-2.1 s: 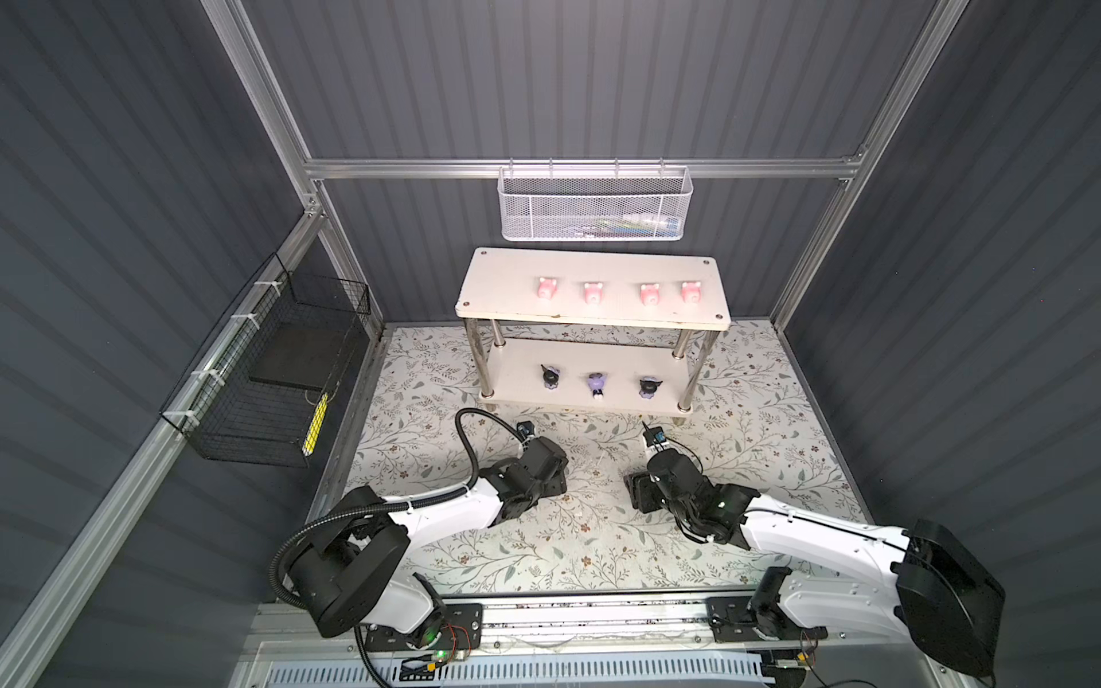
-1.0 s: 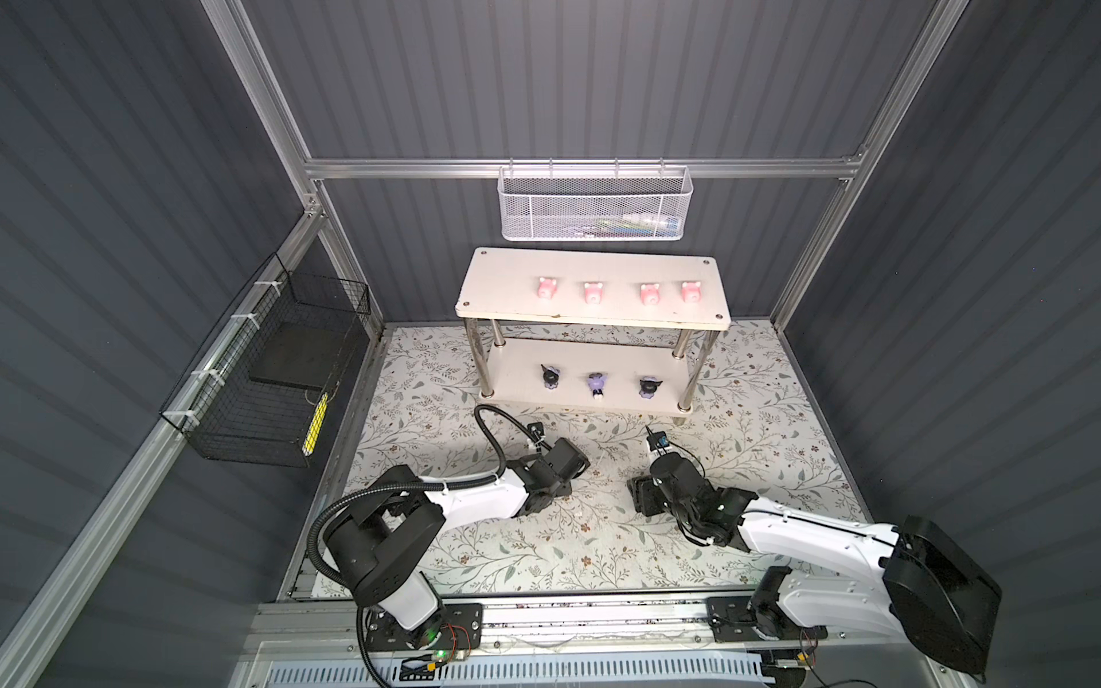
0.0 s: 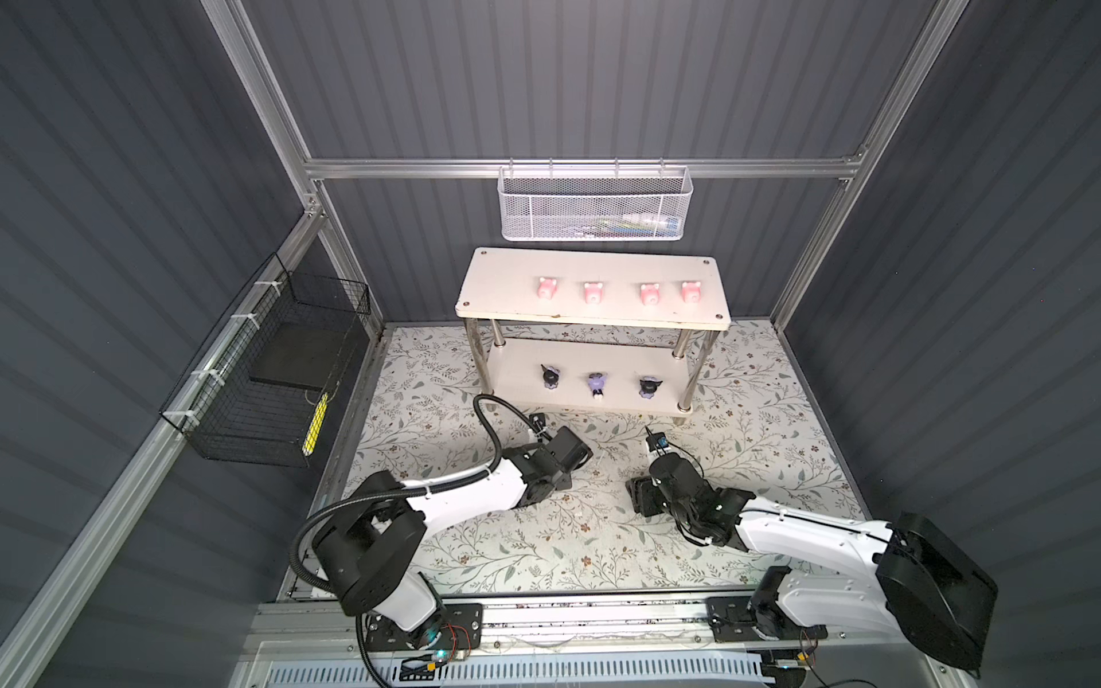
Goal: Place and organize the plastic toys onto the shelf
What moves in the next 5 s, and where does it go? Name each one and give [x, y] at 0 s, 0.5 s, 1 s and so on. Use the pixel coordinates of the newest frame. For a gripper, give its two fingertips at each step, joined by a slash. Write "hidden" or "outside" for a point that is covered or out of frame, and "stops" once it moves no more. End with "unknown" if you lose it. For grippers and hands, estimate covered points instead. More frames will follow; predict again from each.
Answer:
pink pig toy: hidden hidden hidden [559, 480] [594, 549] [596, 568] [594, 568] hidden hidden hidden hidden
robot's left gripper: [542, 470]/[555, 468] [534, 380]/[551, 380] [524, 313]/[543, 315] [503, 309]/[518, 310] [484, 395]/[504, 396] [516, 462]/[538, 462] [533, 482]/[559, 483] [533, 479]/[559, 480] [529, 478]/[555, 479] [502, 471]/[530, 471] [486, 468]/[516, 467]
robot's right gripper: [627, 485]/[653, 479] [627, 485]/[652, 480] [626, 486]/[651, 481] [625, 487]/[651, 482] [617, 494]/[641, 488] [608, 536]/[628, 522] [600, 579]/[620, 556] [586, 579]/[605, 555] [588, 571]/[599, 556] [563, 512]/[576, 496] [533, 478]/[548, 464]

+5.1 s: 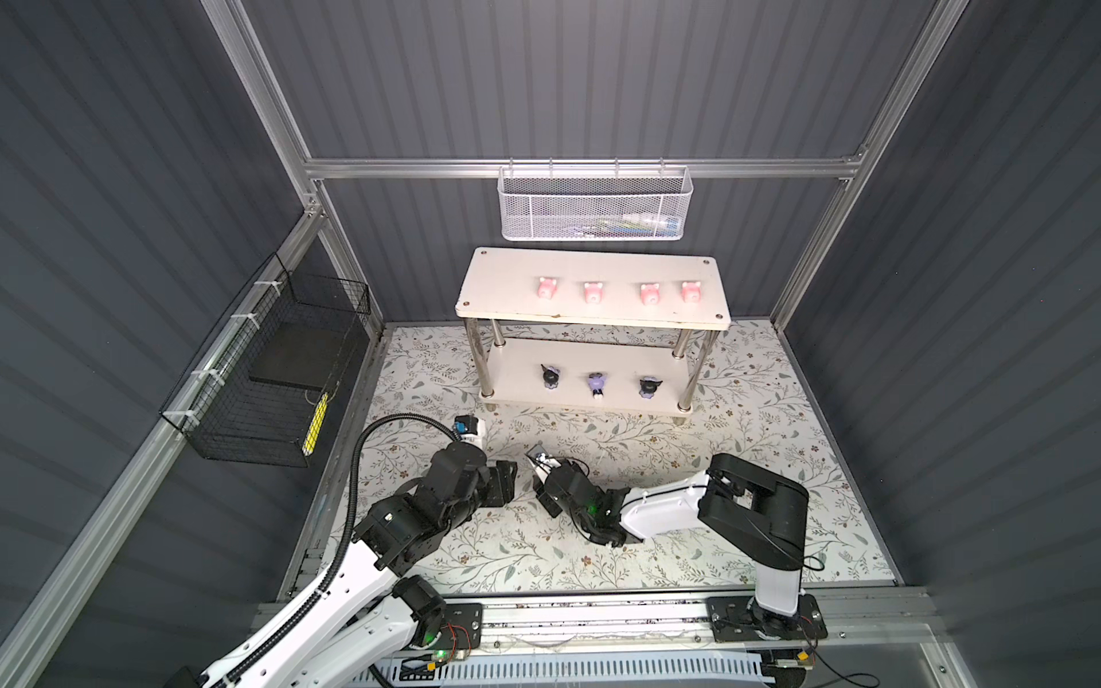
robot's left gripper: [486, 468]/[516, 467] [489, 466]/[519, 465] [484, 462]/[514, 461] [472, 461]/[504, 460] [501, 465]/[531, 466] [521, 479]/[526, 479] [529, 476]/[530, 476] [530, 475]/[531, 475] [529, 475]/[530, 475] [527, 482]/[528, 482] [529, 472]/[530, 472]
robot's right gripper: [533, 478]/[548, 464] [525, 482]/[541, 467] [520, 488]/[536, 471] [529, 491]/[553, 466] [558, 467]/[589, 445] [611, 468]/[646, 452] [615, 470]/[651, 455] [615, 470]/[649, 456] stops

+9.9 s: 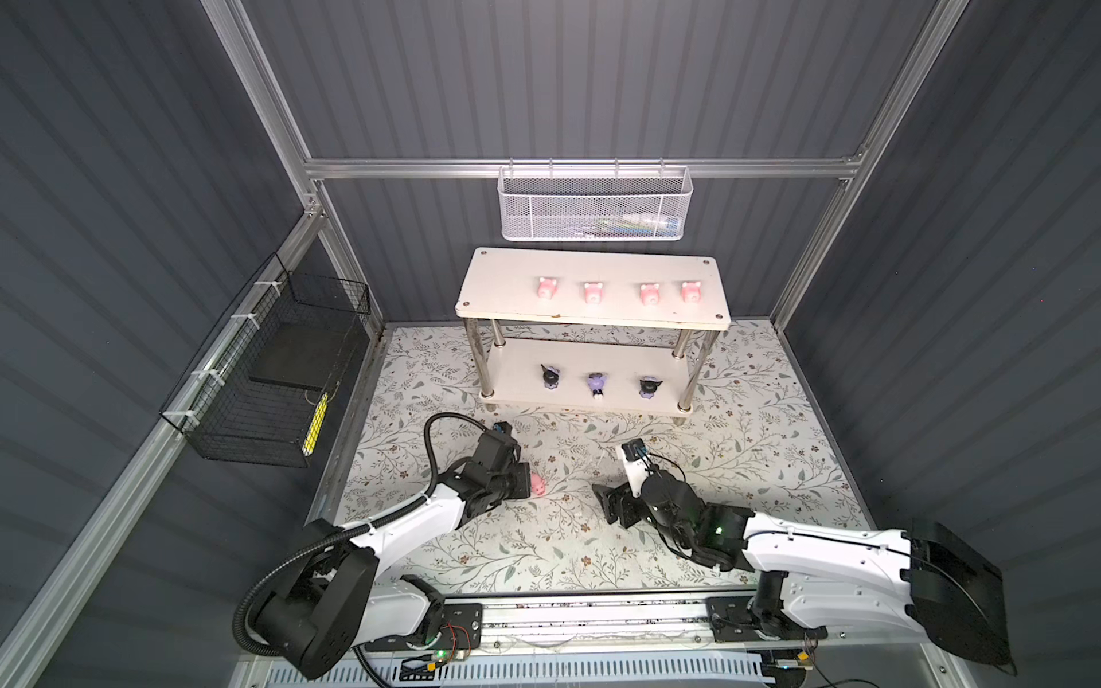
robot's left gripper: [524, 477]/[526, 477] [528, 463]/[537, 462] [530, 470]/[538, 470] [522, 485]/[530, 485] [510, 490]/[533, 488] [515, 481]/[539, 483] [529, 501]/[552, 504] [527, 500]/[551, 504] [522, 487]/[548, 494] [528, 490]/[551, 498] [531, 496]/[551, 504]
robot's right gripper: [593, 487]/[625, 470] [561, 509]/[590, 485] [548, 509]/[576, 484] [551, 504]/[580, 480] [562, 496]/[592, 475] [597, 482]/[628, 465] [602, 491]/[632, 474] stops

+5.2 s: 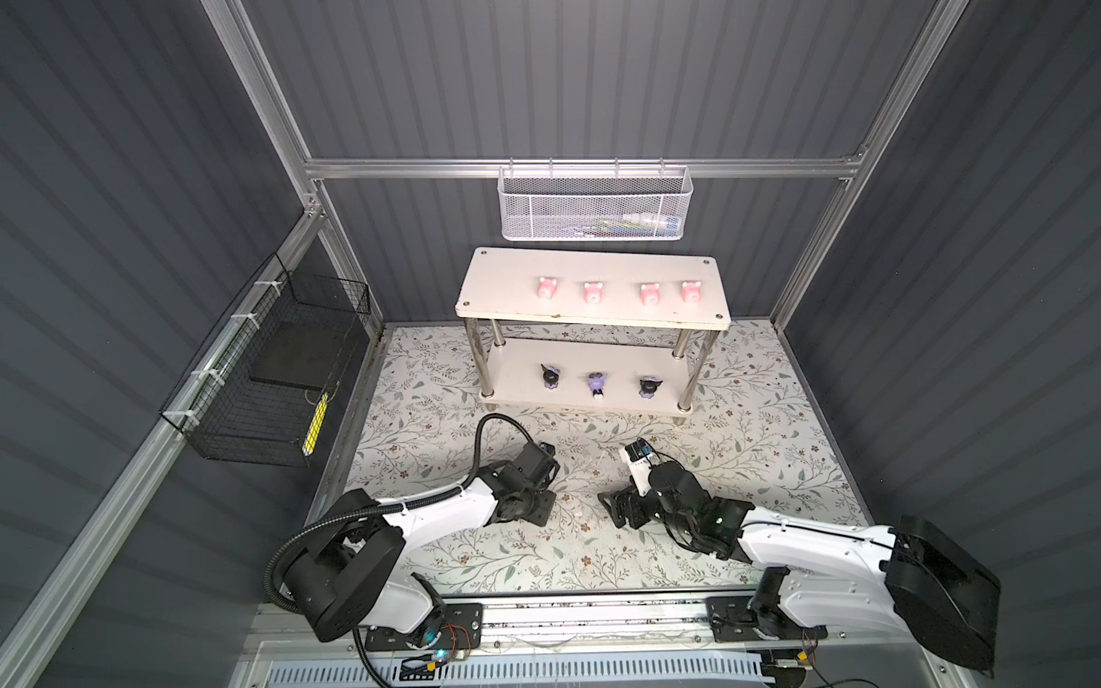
robot's left gripper: [532, 501]/[551, 509] [531, 495]/[550, 503] [539, 494]/[551, 499] [552, 414]/[565, 418] [542, 342]/[556, 345] [503, 306]/[519, 308] [497, 292]/[512, 293] [502, 286]/[516, 288] [500, 290]/[516, 292] [494, 286]/[521, 289] [486, 271]/[521, 274]

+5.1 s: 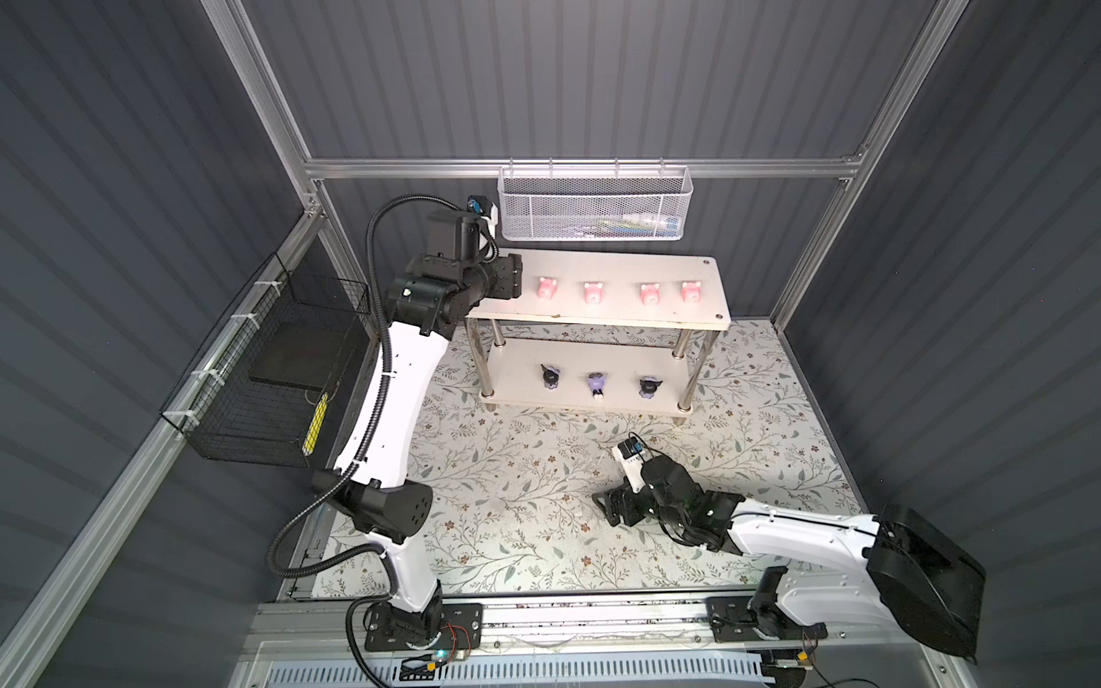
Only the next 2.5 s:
robot's left gripper: [481, 263]/[519, 266] [421, 311]/[469, 311] [413, 435]/[459, 424] [410, 434]/[455, 423] [407, 434]/[449, 423] [417, 423]/[458, 416]
robot's right gripper: [593, 497]/[623, 481] [626, 459]/[660, 446] [724, 429]/[768, 442] [739, 427]/[783, 445] [752, 415]/[796, 434] [732, 408]/[774, 420]

